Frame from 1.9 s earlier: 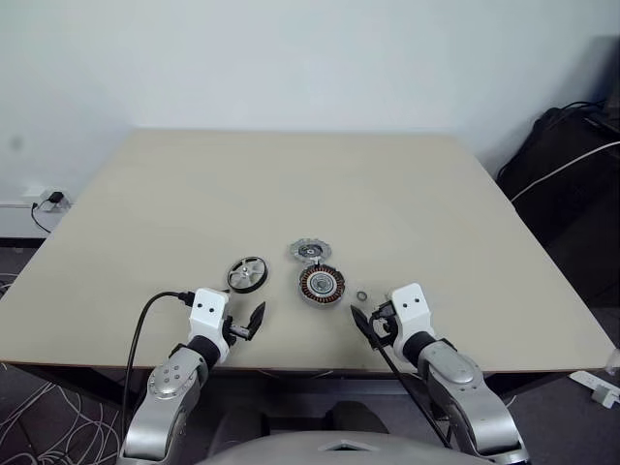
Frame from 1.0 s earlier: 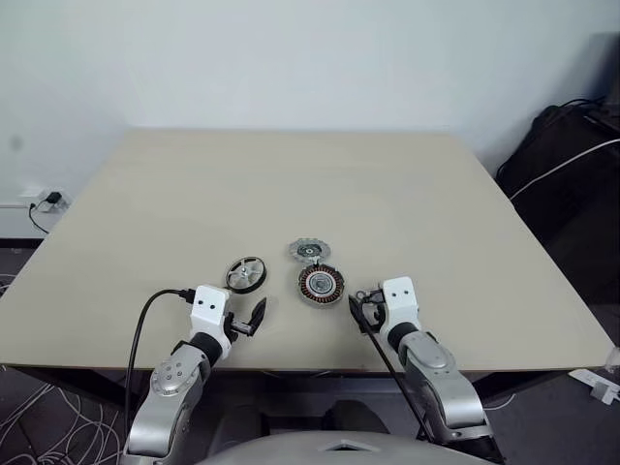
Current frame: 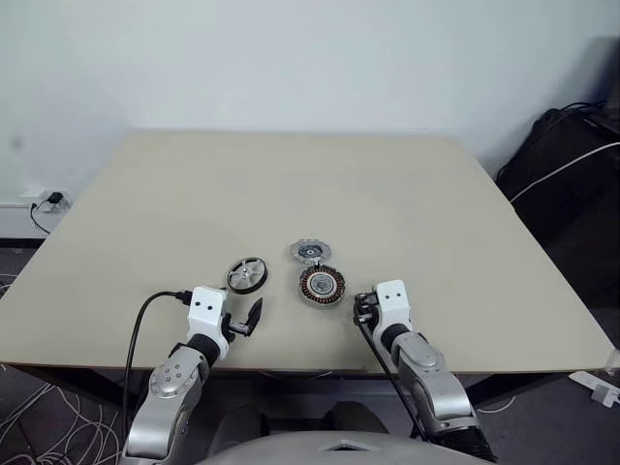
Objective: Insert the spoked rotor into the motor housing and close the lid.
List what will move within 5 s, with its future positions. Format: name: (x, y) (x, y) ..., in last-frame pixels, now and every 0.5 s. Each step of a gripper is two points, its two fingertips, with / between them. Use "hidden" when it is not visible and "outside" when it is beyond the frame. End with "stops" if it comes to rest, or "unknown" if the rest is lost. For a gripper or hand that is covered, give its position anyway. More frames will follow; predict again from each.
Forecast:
small metal ring: (361, 295) (341, 273) (325, 273) (320, 281) (321, 283) (321, 283) hidden hidden (321, 283) hidden (323, 283)
right gripper: (356, 296)/(365, 294) (336, 274)/(345, 271) (321, 275)/(330, 271) (316, 283)/(325, 279) (312, 285)/(328, 278) (309, 285)/(333, 274) (311, 283)/(328, 275) (313, 282)/(323, 276) (317, 282)/(324, 278) (316, 276)/(322, 273) (322, 280)/(328, 276)

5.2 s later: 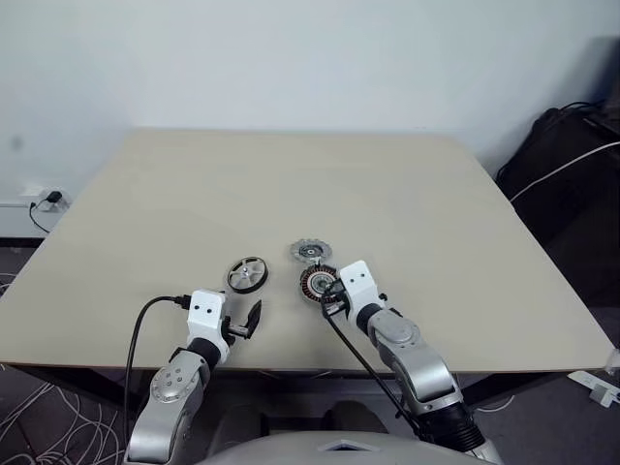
right gripper: (327, 286)/(333, 282) (314, 270)/(320, 266) (318, 279)/(324, 275) (319, 270)/(324, 266) (323, 281)/(329, 277) (318, 277)/(324, 273) (317, 278)/(322, 274) (316, 285)/(321, 281) (316, 283)/(321, 279) (314, 280)/(319, 276) (309, 275)/(314, 271)

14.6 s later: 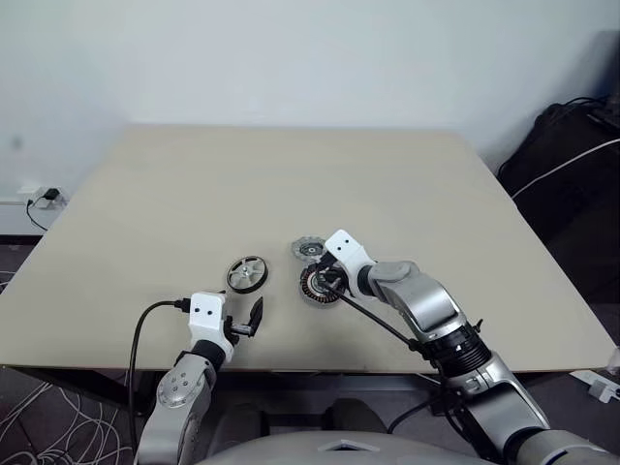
spoked rotor: (247, 274) (247, 274) (247, 274) (247, 274) (248, 274) (249, 274) (251, 274) (254, 273) (258, 274) (260, 271) (261, 259)
left gripper: (223, 291)/(262, 296) (223, 291)/(262, 296) (224, 291)/(263, 296) (222, 290)/(261, 295) (214, 287)/(251, 286) (211, 280)/(244, 271) (229, 281)/(253, 269) (247, 281)/(259, 269) (252, 270)/(257, 260) (252, 270)/(256, 262) (251, 264)/(254, 257)
right gripper: (317, 275)/(322, 271) (317, 278)/(322, 274) (317, 281)/(322, 277) (315, 270)/(320, 266) (318, 261)/(324, 257) (332, 274)/(337, 270) stops

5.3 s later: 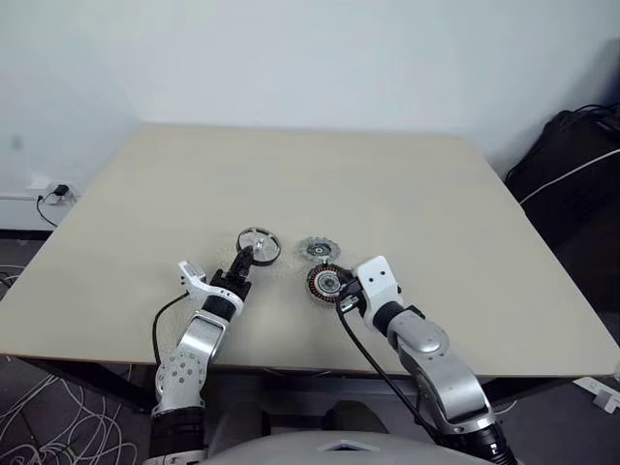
spoked rotor: (259, 246) (310, 260) (327, 270) (336, 279) (336, 282) stops
left gripper: (247, 253)/(251, 246) (297, 265)/(300, 258) (315, 275)/(317, 267) (326, 280)/(328, 272) (330, 277)/(333, 267) (318, 267)/(321, 257) (294, 278)/(297, 269) (264, 293)/(269, 286) (275, 302)/(280, 296) (293, 297)/(297, 293) (282, 302)/(287, 297)
right gripper: (336, 272)/(342, 268) (353, 296)/(357, 293) (361, 301)/(367, 298) (365, 303)/(371, 300) (367, 301)/(373, 297) (364, 295)/(370, 293) (345, 282)/(351, 278) (322, 264)/(327, 260) (332, 283)/(338, 279) (345, 310)/(348, 304) (342, 309)/(345, 303)

